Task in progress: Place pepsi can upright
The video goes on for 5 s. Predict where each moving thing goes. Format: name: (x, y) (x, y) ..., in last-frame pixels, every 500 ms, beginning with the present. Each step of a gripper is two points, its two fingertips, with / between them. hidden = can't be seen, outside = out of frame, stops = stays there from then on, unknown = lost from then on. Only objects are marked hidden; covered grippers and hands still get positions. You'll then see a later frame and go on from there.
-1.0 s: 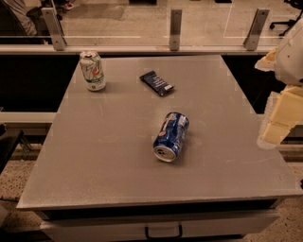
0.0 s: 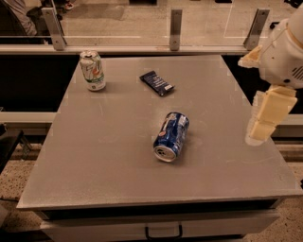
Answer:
blue pepsi can: (171, 137) (171, 137) (171, 137) (171, 137) (171, 137) (171, 137) (171, 137) (169, 136) (168, 136) (169, 132) (173, 127)
robot gripper: (239, 64)/(252, 143) (211, 70)/(236, 144) (182, 77)/(220, 146) (159, 85)/(207, 148) (143, 96)/(202, 152) (135, 110)/(202, 159) (131, 121)/(203, 163) (138, 130)/(191, 160) (145, 139)/(179, 157) (148, 136)/(176, 153) (152, 126)/(177, 147)

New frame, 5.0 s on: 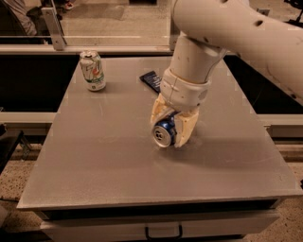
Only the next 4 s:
blue pepsi can: (173, 127) (171, 114) (164, 105) (162, 106) (160, 108) (158, 110) (157, 113) (155, 116) (152, 121)
robot gripper: (152, 126)/(177, 147) (150, 106)/(170, 131) (146, 90)/(159, 119) (148, 87)/(154, 115) (151, 87)/(152, 114) (154, 89)/(151, 115) (154, 92)/(150, 117) (154, 90)/(153, 123) (156, 80)/(163, 138)

